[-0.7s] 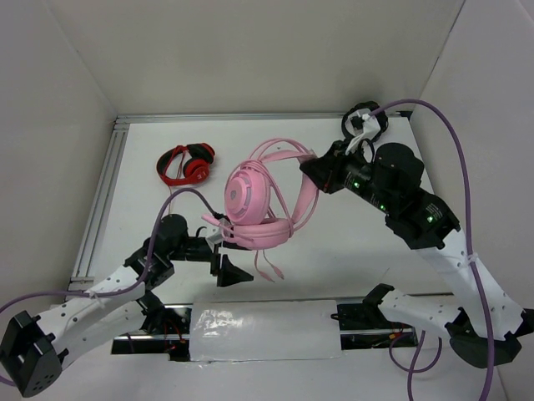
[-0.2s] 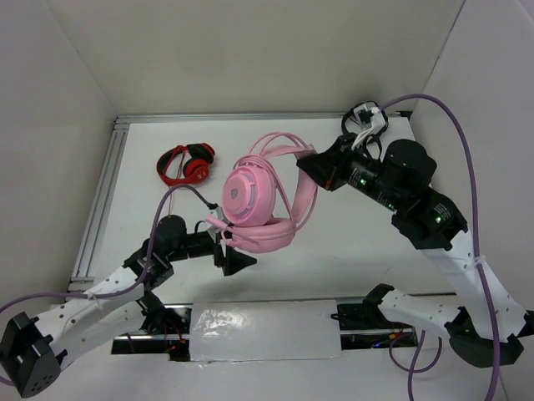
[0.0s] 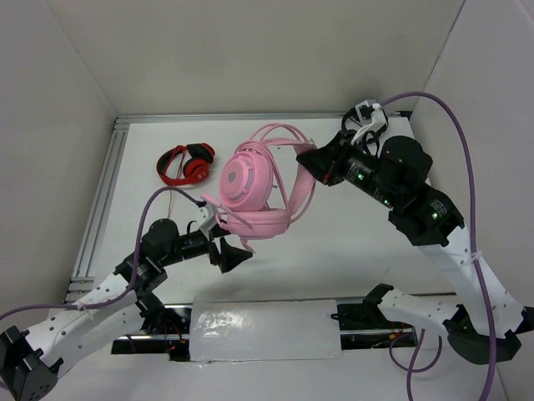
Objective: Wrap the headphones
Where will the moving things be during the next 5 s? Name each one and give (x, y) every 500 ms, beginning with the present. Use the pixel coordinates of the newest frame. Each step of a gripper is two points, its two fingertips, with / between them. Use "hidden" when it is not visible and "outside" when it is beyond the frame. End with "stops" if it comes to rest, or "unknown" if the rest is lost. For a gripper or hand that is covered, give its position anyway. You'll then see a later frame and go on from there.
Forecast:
pink headphones: (264, 183) (260, 173) (262, 161) (271, 127) (271, 148) (269, 188) (267, 229) (264, 240) (263, 242) (266, 239) (269, 236)
robot's left gripper: (240, 229)/(252, 252) (242, 212)/(261, 231) (250, 203)/(259, 210) (258, 226)/(261, 230) (263, 233)/(267, 236) (261, 230)/(265, 234) (264, 221)/(266, 227) (261, 221)/(261, 228) (268, 219)/(268, 225) (266, 216)/(265, 221) (268, 211)/(268, 218)
robot's right gripper: (298, 153)/(300, 153) (294, 150)/(297, 150) (294, 142)/(296, 142) (318, 125)/(320, 126) (321, 147)/(323, 149) (318, 175)/(321, 175) (293, 207)/(295, 206) (287, 214)/(289, 213) (288, 214)/(291, 213) (291, 218)/(293, 217) (295, 218)/(297, 217)

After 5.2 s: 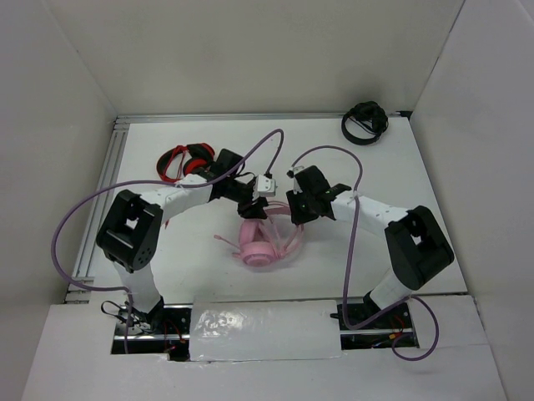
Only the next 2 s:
robot's left gripper: (267, 204)/(266, 217) (265, 193)/(265, 217) (262, 171)/(266, 196) (214, 167)/(236, 180) (185, 231)/(207, 225)
robot's right gripper: (293, 220)/(299, 218) (288, 219)/(306, 214) (285, 215)/(305, 209) (291, 192)/(318, 192) (335, 181)/(358, 198)

